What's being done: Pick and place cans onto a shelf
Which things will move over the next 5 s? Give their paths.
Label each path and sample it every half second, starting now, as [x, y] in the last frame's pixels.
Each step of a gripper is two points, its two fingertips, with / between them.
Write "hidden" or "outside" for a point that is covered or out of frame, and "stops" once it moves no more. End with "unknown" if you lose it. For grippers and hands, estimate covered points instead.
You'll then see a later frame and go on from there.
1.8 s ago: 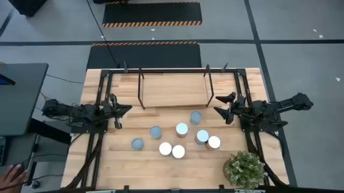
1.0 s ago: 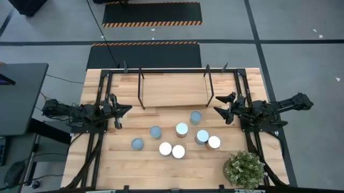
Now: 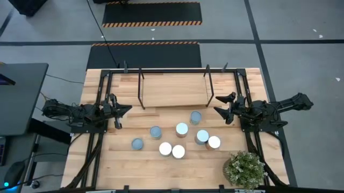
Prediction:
robot's left gripper: [132, 106]/[132, 107] [131, 106]/[131, 107] [130, 115]/[129, 116] [139, 117]/[139, 118] [154, 123]/[153, 131] [162, 124]/[160, 138] [172, 115]/[173, 128] [179, 119]/[180, 132] [177, 120]/[179, 133] [181, 122]/[182, 135] [163, 143]/[160, 157]
robot's right gripper: [213, 107]/[215, 97] [214, 106]/[216, 96] [217, 105]/[217, 96] [220, 97]/[222, 88] [211, 109]/[212, 97] [204, 113]/[205, 99] [199, 111]/[202, 97] [202, 111]/[207, 97] [203, 111]/[207, 98] [201, 115]/[204, 102] [197, 119]/[200, 106]

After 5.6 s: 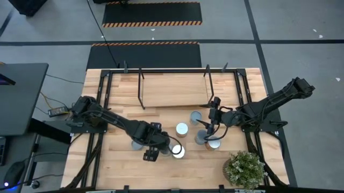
green-label can: [166, 150] [166, 150] hidden hidden hidden hidden hidden hidden [181, 90] [182, 91] [185, 91]
robot's left gripper: [159, 139]/[157, 153] [163, 142]/[159, 155] [165, 146]/[163, 160] [165, 146]/[165, 160] [168, 146]/[168, 159] [163, 137]/[165, 149] [169, 107]/[175, 118] [178, 86]/[184, 95] [177, 85]/[181, 95] [179, 87]/[182, 99] [186, 80]/[187, 94]
robot's right gripper: [196, 120]/[199, 106] [196, 121]/[198, 108] [195, 121]/[198, 108] [196, 121]/[198, 108] [196, 121]/[198, 108] [196, 121]/[199, 108] [201, 117]/[204, 104] stops

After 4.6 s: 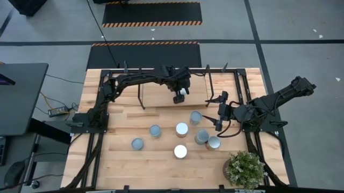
green-label can: [182, 91] [185, 91] [187, 92] [188, 93] [189, 93] [191, 90] [192, 87] stops
robot's left gripper: [180, 86]/[183, 98] [187, 80]/[187, 94] [173, 80]/[172, 94] [177, 80]/[177, 93] [183, 82]/[183, 95] [188, 83]/[187, 97] [189, 75]/[191, 88] [188, 89]/[188, 103] [172, 113]/[171, 127] [163, 119]/[161, 134] [159, 114]/[157, 129]
robot's right gripper: [202, 116]/[205, 101] [202, 116]/[205, 102] [202, 116]/[205, 102] [202, 116]/[205, 102] [202, 116]/[205, 102] [200, 112]/[205, 99] [200, 112]/[205, 99] [200, 116]/[203, 103] [192, 128]/[192, 114] [193, 135]/[191, 121] [202, 139]/[202, 124]

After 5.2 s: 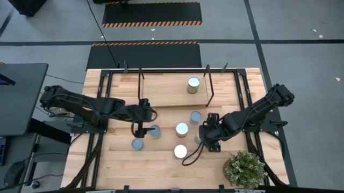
robot's right gripper: [208, 143]/[208, 129] [214, 149]/[214, 134] [219, 150]/[219, 136] [214, 152]/[215, 138] [211, 153]/[211, 139] [209, 156]/[208, 143] [203, 153]/[201, 139] [192, 120]/[190, 107] [193, 103]/[191, 91] [196, 104]/[194, 93] [197, 101]/[195, 89]

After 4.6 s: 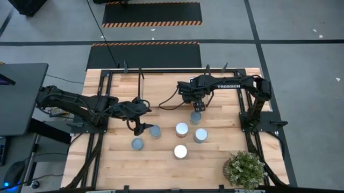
robot's left gripper: [152, 111]/[154, 125] [152, 111]/[154, 125] [152, 109]/[155, 123] [153, 105]/[156, 119] [155, 108]/[158, 122] [155, 111]/[158, 125] [155, 113]/[157, 128] [151, 121]/[153, 134] [156, 112]/[158, 126] [152, 123]/[153, 139] [150, 116]/[150, 134]
robot's right gripper: [196, 104]/[194, 93] [197, 101]/[195, 89] [196, 100]/[195, 88] [197, 99]/[196, 87] [197, 98]/[196, 85] [197, 93]/[196, 80] [187, 102]/[186, 89] [181, 125]/[180, 110] [182, 140]/[182, 125] [189, 142]/[193, 127] [191, 144]/[193, 129]

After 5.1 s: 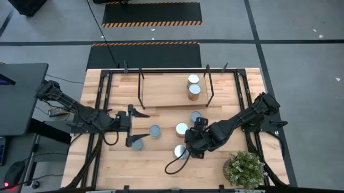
robot's right gripper: [191, 146]/[193, 130] [196, 155]/[198, 140] [202, 154]/[203, 139] [209, 158]/[210, 143] [208, 151]/[209, 136] [208, 144]/[210, 130] [199, 142]/[202, 127] [199, 141]/[201, 129] [196, 141]/[198, 130] [191, 139]/[193, 126] [185, 135]/[185, 122]

